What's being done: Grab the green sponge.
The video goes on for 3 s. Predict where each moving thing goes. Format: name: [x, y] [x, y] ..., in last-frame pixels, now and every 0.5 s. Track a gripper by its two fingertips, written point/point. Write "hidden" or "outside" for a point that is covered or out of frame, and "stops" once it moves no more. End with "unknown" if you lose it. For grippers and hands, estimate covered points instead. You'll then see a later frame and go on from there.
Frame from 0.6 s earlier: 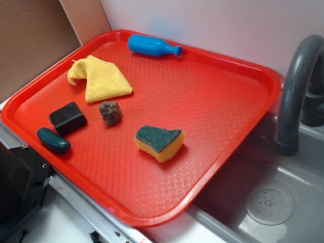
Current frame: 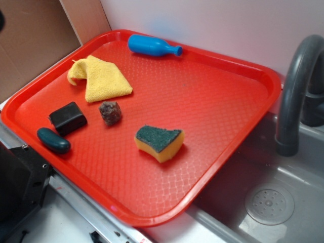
green and yellow sponge: [159, 143] [159, 143] [159, 143] [159, 143] [161, 142] [165, 139] [167, 137]
robot's right gripper: outside/[6, 25] [80, 31]/[71, 55] [133, 64]/[114, 95] [159, 98]/[138, 131] [168, 128]/[148, 160] [173, 136]/[156, 161] [160, 122]/[150, 141]

